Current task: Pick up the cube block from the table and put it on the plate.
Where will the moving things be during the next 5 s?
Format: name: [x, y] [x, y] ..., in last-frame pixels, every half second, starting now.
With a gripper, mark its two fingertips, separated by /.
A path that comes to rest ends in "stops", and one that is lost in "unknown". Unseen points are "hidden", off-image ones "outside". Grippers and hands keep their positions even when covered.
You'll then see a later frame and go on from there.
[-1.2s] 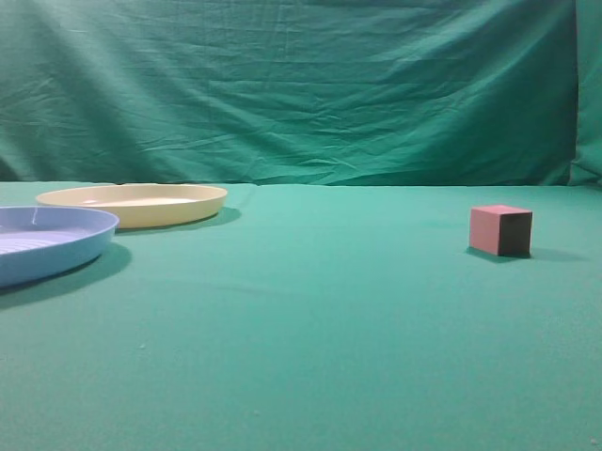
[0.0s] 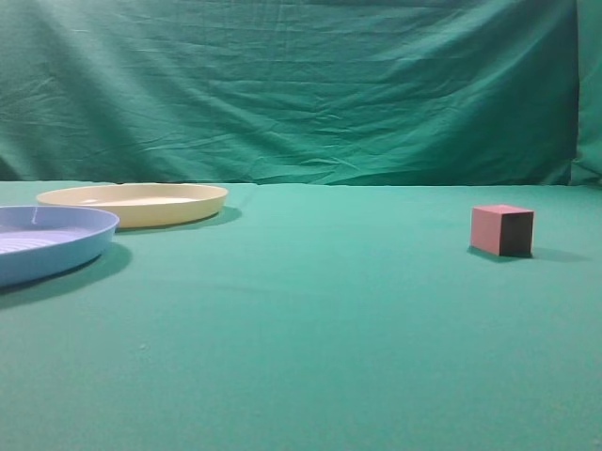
reddish-brown cube block: [500, 230] [500, 230] [500, 230] [500, 230] [500, 230] [375, 107] [266, 119] [172, 175] [130, 199] stops
robot's right gripper: outside outside outside [482, 148]/[530, 145] [475, 235]/[518, 223] [386, 128]/[403, 126] [174, 91]/[193, 91] [111, 189]/[151, 180] [130, 20]/[149, 25] outside outside

